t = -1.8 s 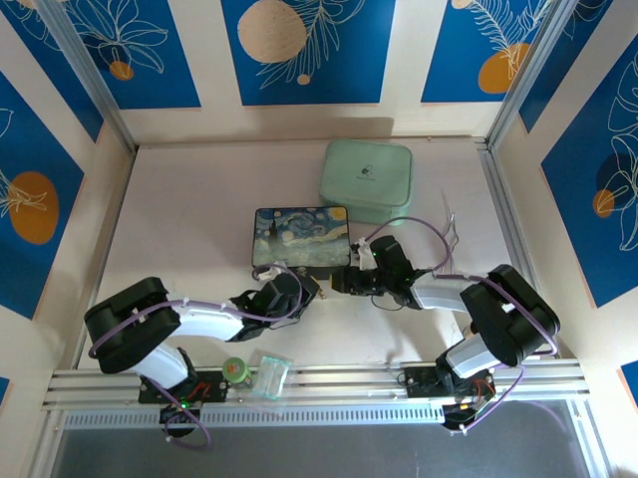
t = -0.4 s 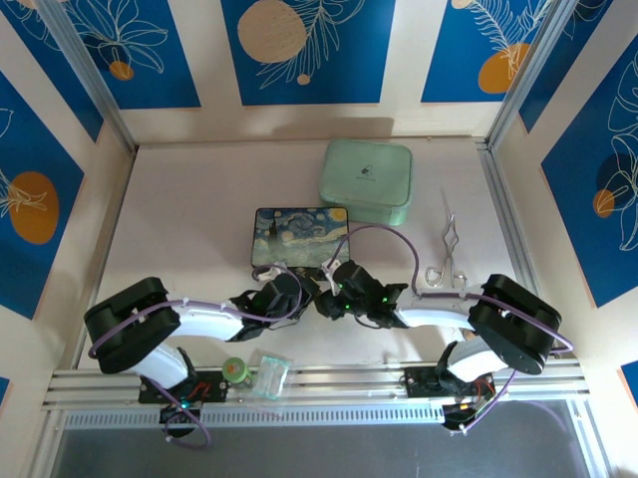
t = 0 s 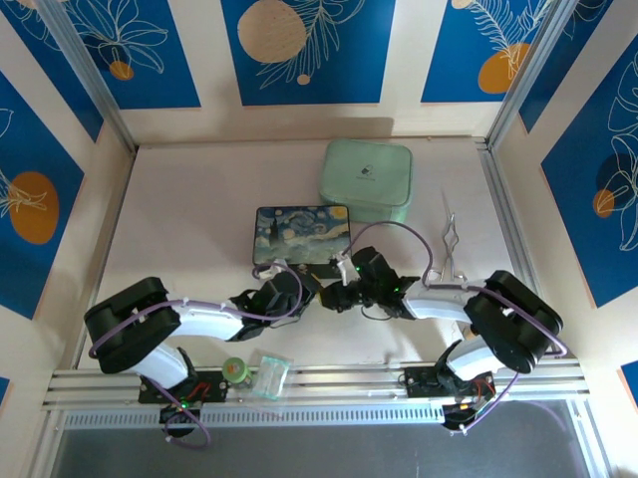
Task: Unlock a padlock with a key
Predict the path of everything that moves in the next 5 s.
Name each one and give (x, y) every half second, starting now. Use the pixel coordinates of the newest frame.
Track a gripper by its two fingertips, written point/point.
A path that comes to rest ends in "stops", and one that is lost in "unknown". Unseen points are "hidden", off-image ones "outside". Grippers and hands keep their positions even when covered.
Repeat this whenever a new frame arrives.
left gripper: (312, 277)/(306, 284) (311, 275)/(305, 283) (310, 278)/(304, 286) (301, 278)/(297, 287) (291, 279)/(289, 288) (291, 278)/(289, 287) (292, 278)/(290, 287) (292, 278)/(290, 287) (290, 277)/(288, 286) (285, 274)/(284, 284) (282, 274)/(281, 284)
right gripper: (319, 291)/(320, 298) (316, 289)/(318, 296) (323, 287)/(324, 295) (322, 282)/(322, 291) stops

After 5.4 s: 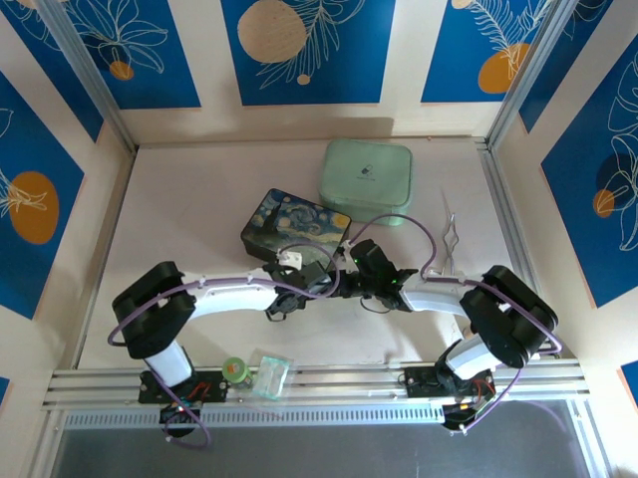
Starry Night tin box: (295, 234) (295, 234) (295, 234) (292, 231) (290, 230) (290, 230) (290, 231) (306, 244) (321, 253) (327, 250) (325, 246)
brass padlock: hidden hidden (281, 283) (278, 276) (275, 271) hidden hidden hidden hidden hidden hidden
left gripper: (283, 273)/(282, 287) (279, 269)/(281, 290) (261, 240)/(279, 266) (247, 234)/(270, 256) (240, 240)/(265, 258) (240, 244)/(259, 266) (240, 245)/(259, 267) (260, 250)/(279, 275) (271, 264)/(303, 295) (279, 267)/(314, 298) (279, 269)/(314, 297)
right gripper: (321, 279)/(321, 290) (321, 279)/(321, 290) (311, 288)/(315, 300) (284, 285)/(289, 298) (272, 281)/(277, 295) (271, 279)/(276, 290) (276, 282)/(280, 289) (312, 295)/(317, 299) (340, 302)/(345, 306) (349, 299)/(354, 303) (348, 292)/(352, 297)

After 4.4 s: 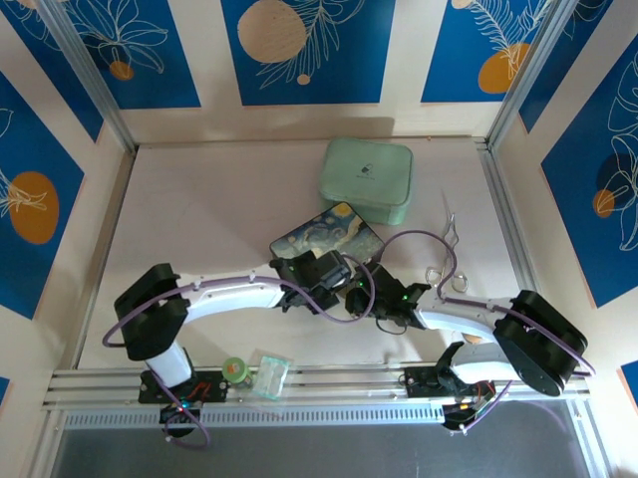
Starry Night tin box: (327, 251) (325, 247) (323, 245) (321, 244) (320, 244) (319, 244) (316, 245) (314, 243) (313, 242) (312, 241) (304, 237)
brass padlock: hidden hidden hidden hidden hidden hidden (363, 281) (351, 287) (365, 291) (378, 296) (385, 297)
left gripper: (279, 267)/(314, 298) (279, 269)/(314, 297) (278, 270)/(314, 297) (277, 271)/(313, 297) (276, 272)/(312, 297) (275, 273)/(312, 297) (273, 272)/(310, 297) (268, 271)/(305, 295) (267, 270)/(304, 293) (266, 269)/(303, 291) (255, 258)/(288, 283)
right gripper: (349, 301)/(354, 305) (348, 293)/(353, 299) (350, 285)/(354, 291) (354, 278)/(356, 284) (355, 275)/(358, 281) (356, 273)/(359, 279) (362, 277)/(365, 282) (347, 284)/(347, 289) (360, 292)/(365, 295) (373, 300)/(383, 300) (378, 303)/(391, 303)

